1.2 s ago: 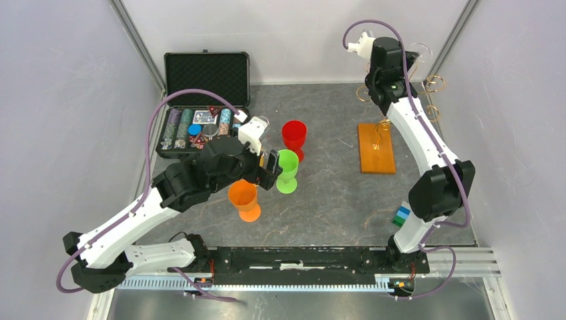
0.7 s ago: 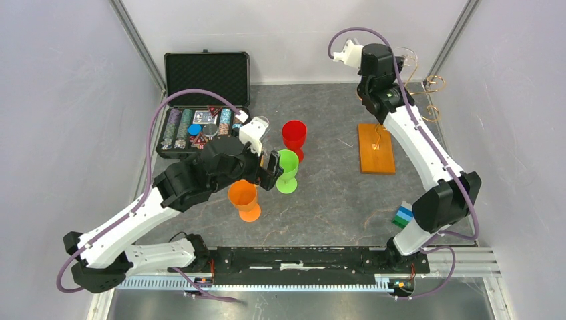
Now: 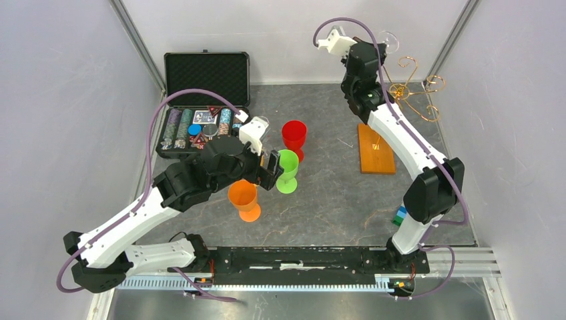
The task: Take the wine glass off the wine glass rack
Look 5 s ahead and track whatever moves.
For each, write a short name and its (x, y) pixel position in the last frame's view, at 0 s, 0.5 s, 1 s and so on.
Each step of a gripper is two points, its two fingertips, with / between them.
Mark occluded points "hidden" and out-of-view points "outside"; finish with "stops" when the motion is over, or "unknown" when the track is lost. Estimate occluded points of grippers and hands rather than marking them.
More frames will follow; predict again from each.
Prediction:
clear wine glass: (372, 64) (349, 67) (324, 85) (308, 112) (300, 142) (295, 157) (293, 160) (289, 137) (282, 112) (282, 107) (284, 105)
robot's left gripper: (258, 154)/(282, 169) (257, 143)/(284, 155) (255, 139)/(281, 151) (269, 130)/(292, 146) (300, 128)/(318, 142) (311, 141)/(316, 148) (317, 149)/(317, 149) (294, 100)/(294, 100) (273, 79)/(273, 79) (276, 80)/(275, 79) (276, 82)/(276, 82)
robot's right gripper: (384, 44)/(384, 44) (352, 43)/(352, 43) (351, 61)/(351, 61) (337, 96)/(337, 96) (332, 118)/(332, 118) (325, 127)/(325, 127) (321, 128)/(323, 125) (317, 138)/(331, 116) (313, 141)/(327, 122) (309, 135)/(320, 119) (307, 128)/(311, 122)

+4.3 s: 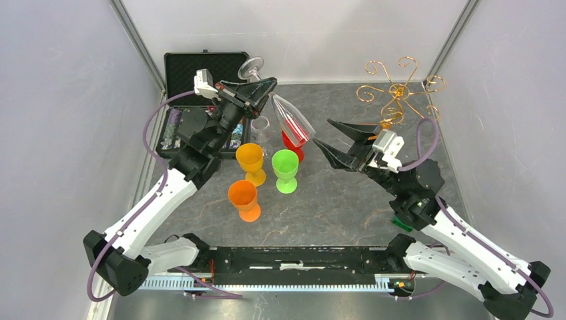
clear wine glass: (281, 108) (283, 106) (286, 104) (291, 101) (326, 120) (334, 159) (317, 197) (303, 204) (297, 201) (294, 199) (293, 198)
robot's left gripper: (274, 79)/(274, 78) (276, 83)/(276, 82) (274, 83)/(273, 80) (286, 98)/(283, 86) (265, 112)/(277, 110) (238, 123)/(263, 126) (228, 133)/(255, 136) (212, 142)/(240, 145) (202, 145)/(231, 147) (199, 147)/(229, 149) (198, 149)/(227, 152)
robot's right gripper: (313, 138)/(325, 120) (306, 132)/(314, 120) (312, 115)/(312, 115) (322, 111)/(322, 111) (357, 122)/(357, 122) (354, 158)/(354, 158) (333, 192)/(333, 192) (315, 195)/(315, 195) (303, 188)/(304, 186) (297, 186)/(299, 184) (295, 184)/(298, 180)

